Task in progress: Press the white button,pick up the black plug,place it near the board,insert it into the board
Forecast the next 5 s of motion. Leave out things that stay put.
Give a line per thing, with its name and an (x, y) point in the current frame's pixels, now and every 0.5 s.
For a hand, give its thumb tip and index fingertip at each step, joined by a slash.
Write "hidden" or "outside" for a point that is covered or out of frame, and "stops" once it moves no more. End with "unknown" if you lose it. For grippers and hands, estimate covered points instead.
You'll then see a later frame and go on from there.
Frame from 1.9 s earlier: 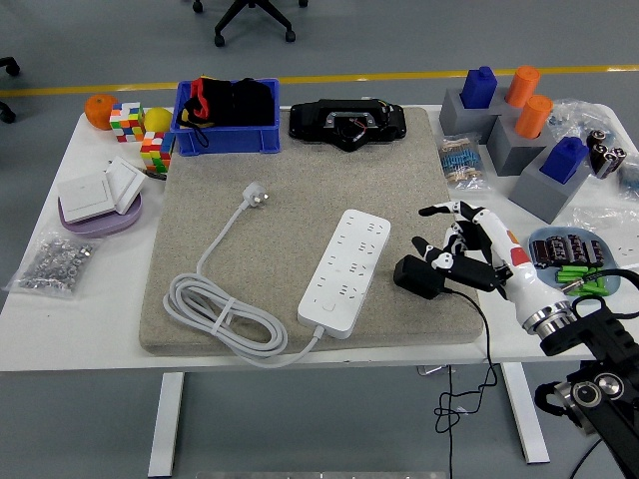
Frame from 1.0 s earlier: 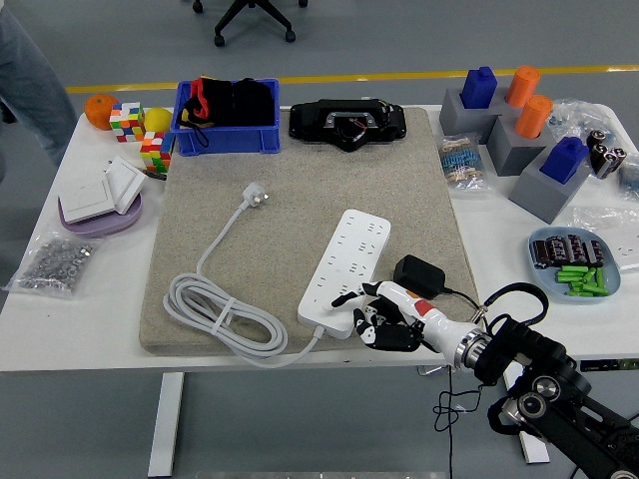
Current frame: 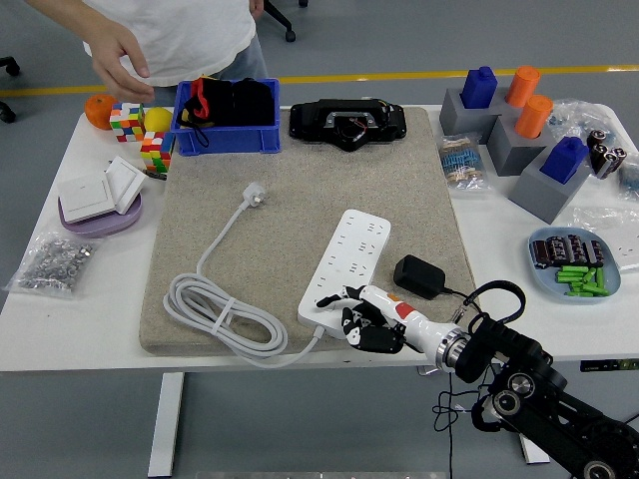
black and white robot hand: (345, 309)/(318, 304) (349, 309)/(323, 305) (350, 310)/(323, 306) (352, 312)/(324, 308) (355, 309)/(327, 308) (358, 308)/(330, 308) (349, 298)/(321, 294) (375, 266)/(356, 254) (374, 279)/(383, 228) (368, 286)/(383, 224) (369, 273)/(386, 212)
human hand on the left: (146, 75)/(153, 93) (224, 159)/(223, 183) (281, 238)/(280, 272) (303, 273)/(305, 308) (309, 268)/(308, 308) stops
human hand on the right: (251, 10)/(254, 19) (341, 28)/(346, 38) (307, 13)/(311, 19) (291, 6)/(294, 12) (290, 7)/(293, 13) (293, 13)/(297, 20) (293, 14)/(297, 21) (297, 18)/(302, 23) stops

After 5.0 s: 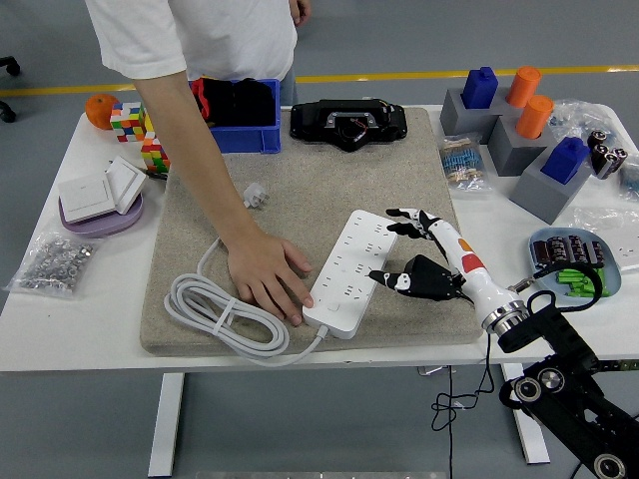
black power adapter plug: (428, 275) (427, 275) (427, 275) (427, 276) (426, 274) (413, 253) (390, 243) (370, 248) (367, 259) (372, 263) (376, 263)
black and white robot hand: (369, 273)/(386, 212) (395, 283)/(411, 229) (408, 282)/(422, 234) (413, 285)/(419, 246) (414, 285)/(418, 250) (402, 266)/(408, 234) (379, 257)/(387, 226) (359, 263)/(367, 231) (356, 273)/(367, 239) (361, 276)/(372, 242) (364, 276)/(377, 243)
human hand on the right: (296, 20)/(301, 25) (296, 20)/(301, 25) (296, 20)/(301, 25) (295, 20)/(300, 25) (295, 20)/(300, 25) (295, 20)/(300, 25) (295, 20)/(300, 25) (308, 41)/(316, 47) (354, 100)/(377, 104) (352, 105)/(377, 107) (351, 106)/(377, 108)

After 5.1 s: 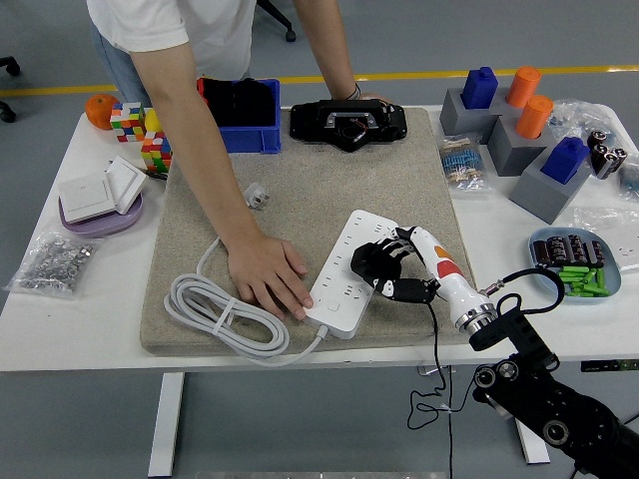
human hand on the left: (305, 271)/(313, 305) (306, 270)/(313, 305) (306, 270)/(311, 305) (306, 270)/(310, 305) (306, 269)/(310, 304) (306, 269)/(310, 304) (306, 268)/(310, 304) (307, 268)/(310, 304) (308, 267)/(310, 304) (312, 259)/(311, 300) (323, 242)/(316, 286)

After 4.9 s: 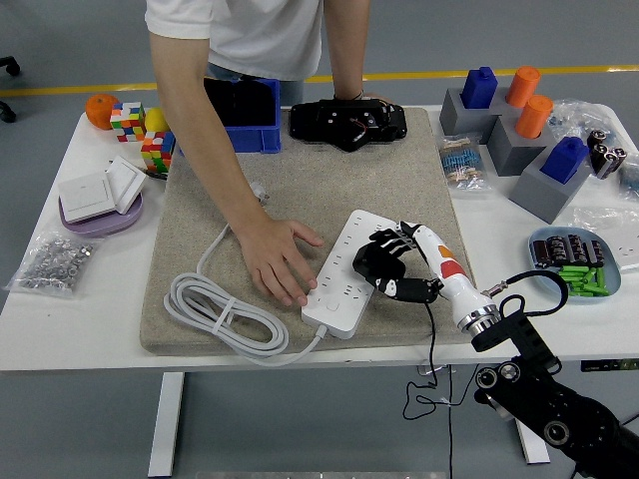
black and white robot hand: (366, 276)/(370, 237) (367, 279)/(370, 240) (367, 279)/(370, 241) (364, 282)/(371, 229) (371, 279)/(380, 220) (380, 284)/(392, 234) (378, 294)/(386, 253) (363, 296)/(379, 254) (353, 290)/(367, 249) (340, 290)/(346, 253) (323, 293)/(325, 257)
human hand on the left: (323, 242)/(316, 285) (323, 242)/(317, 288) (320, 249)/(309, 299) (319, 254)/(307, 302) (317, 257)/(308, 302) (317, 259)/(309, 303) (319, 261)/(310, 303) stops

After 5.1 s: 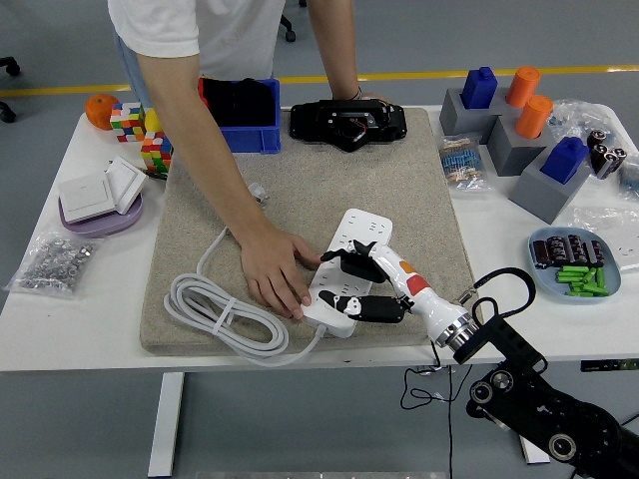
black and white robot hand: (319, 293)/(321, 258) (324, 275)/(326, 238) (409, 239)/(419, 204) (499, 242)/(518, 206) (555, 253)/(581, 214) (585, 250)/(620, 214) (602, 253)/(636, 224) (616, 261)/(637, 233) (610, 250)/(637, 223) (605, 238)/(637, 219) (601, 235)/(630, 220)
human hand on the left: (321, 261)/(310, 303) (326, 257)/(310, 302) (314, 247)/(301, 292) (298, 233)/(288, 277) outside outside outside outside outside outside outside
human hand on the right: (351, 106)/(377, 108) (351, 106)/(377, 108) (351, 106)/(377, 108) (324, 89)/(344, 92) (284, 63)/(295, 68) outside outside outside outside outside outside

